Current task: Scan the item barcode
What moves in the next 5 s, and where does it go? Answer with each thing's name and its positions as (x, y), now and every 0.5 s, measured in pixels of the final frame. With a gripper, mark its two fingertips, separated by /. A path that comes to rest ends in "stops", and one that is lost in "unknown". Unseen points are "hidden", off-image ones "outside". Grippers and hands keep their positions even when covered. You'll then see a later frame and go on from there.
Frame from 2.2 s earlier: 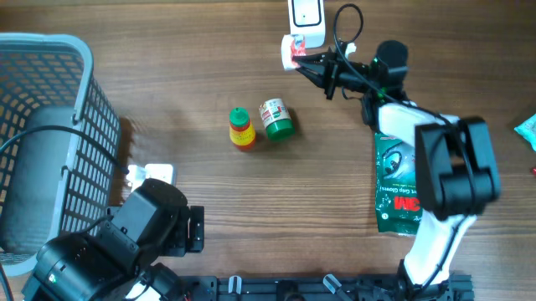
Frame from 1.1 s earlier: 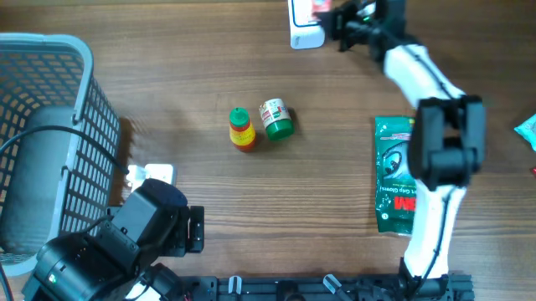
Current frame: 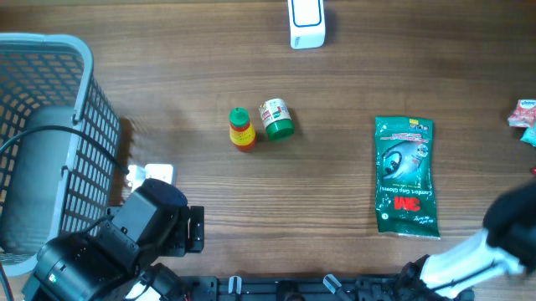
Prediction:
jar with green lid: (276, 119) (276, 119) (276, 119) (276, 120) (288, 119) (324, 118) (352, 118) (358, 116) (374, 120) (373, 120) (336, 146)
robot's right gripper: outside (368, 68)/(405, 90) (285, 103)/(322, 103) (258, 116)/(292, 102) (265, 124)/(291, 116) (313, 120)/(341, 128) (350, 120)/(387, 129) (350, 106)/(388, 111) (367, 113)/(402, 128) (359, 120)/(382, 133) (334, 122)/(354, 140)

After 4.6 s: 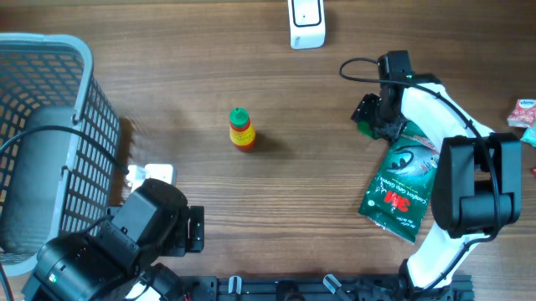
jar with green lid: (373, 120) (327, 152) (307, 169) (307, 169) (303, 169) (324, 150) (345, 131) (344, 133) stops
robot's right gripper: (358, 120)/(381, 134) (326, 127)/(345, 146) (326, 135)/(351, 155) (295, 136)/(327, 164) (296, 156)/(317, 173) (328, 132)/(361, 122) (338, 90)/(368, 120) (339, 116)/(347, 147) (324, 132)/(362, 139) (326, 110)/(366, 115) (322, 130)/(355, 130)

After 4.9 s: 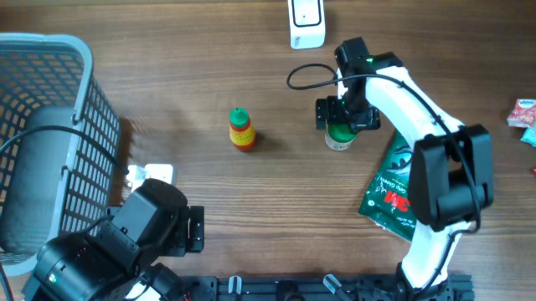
jar with green lid: (340, 133) (340, 133) (340, 132) (340, 132) (335, 140) (325, 138) (321, 120) hidden (312, 10) hidden (502, 94)
robot's right gripper: (320, 127)/(356, 127) (325, 136)/(353, 136) (328, 135)/(353, 137) (328, 135)/(354, 138) (330, 148)/(355, 151) (305, 152)/(329, 159) (306, 66)/(331, 69) outside outside outside/(523, 3) (495, 85)/(517, 102)

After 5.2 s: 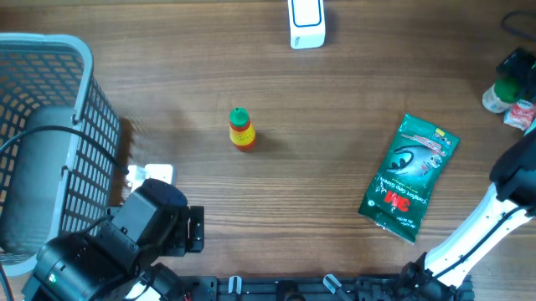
green 3M gloves package: (409, 177) (409, 177) (409, 177) (365, 148) (334, 129) (327, 103) (336, 88) (344, 85) (350, 84) (356, 82) (355, 94)
robot's left gripper: (146, 213)/(200, 215) (146, 213)/(200, 215) (146, 213)/(200, 215) (146, 213)/(200, 215) (146, 213)/(200, 215) (146, 213)/(200, 215) (146, 213)/(200, 215) (231, 122)/(279, 125) (261, 82)/(291, 62) (307, 80)/(322, 70) (287, 24)/(289, 42)
robot's right gripper: (508, 66)/outside (456, 30)/(494, 60) (364, 154)/(399, 175) (348, 148)/(349, 148) (317, 136)/(317, 136) (319, 119)/(319, 119) (334, 97)/(334, 96) (333, 97)/(333, 97) (362, 96)/(361, 96) (360, 95)/(360, 95) (342, 132)/(342, 131)

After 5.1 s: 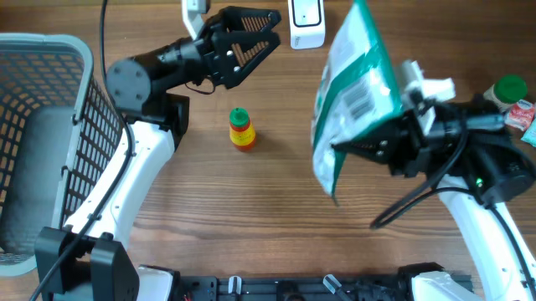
green 3M gloves package: (353, 99) (313, 115) (312, 112) (306, 98) (299, 84) (299, 74) (298, 69) (315, 78) (382, 57) (406, 39) (405, 27)
robot's left gripper: (280, 17)/(279, 42) (285, 53)/(274, 100) (298, 73)/(287, 110) (288, 92)/(288, 92) (260, 32)/(260, 32) (291, 47)/(291, 47) (289, 41)/(289, 41) (289, 48)/(292, 45) (258, 32)/(272, 37) (190, 55)/(225, 49) (165, 81)/(204, 65)
robot's right gripper: (330, 145)/(330, 144) (299, 158)/(299, 156) (295, 151)/(295, 150) (302, 141)/(297, 126) (327, 127)/(317, 87) (319, 111)/(316, 90) (284, 109)/(286, 102) (302, 115)/(302, 115) (375, 100)/(376, 100) (410, 64)/(411, 64) (384, 29)/(384, 29)

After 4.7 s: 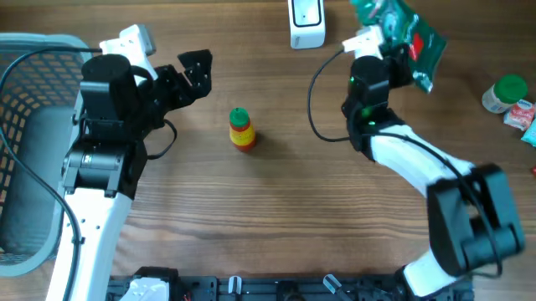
green 3M gloves package: (400, 35) (407, 22) (414, 9) (419, 2) hidden hidden (529, 207) stops
robot's left gripper: (171, 68)/(209, 55) (165, 87)/(204, 71) (161, 92)/(200, 73) stops
robot's right gripper: (404, 47)/(405, 46) (375, 9)/(376, 8) (363, 13)/(363, 12) outside outside (530, 179)/outside (513, 97)/(529, 141) (298, 90)/(334, 85) (265, 143)/(268, 118) (237, 141)/(239, 104) (230, 129)/(230, 112)

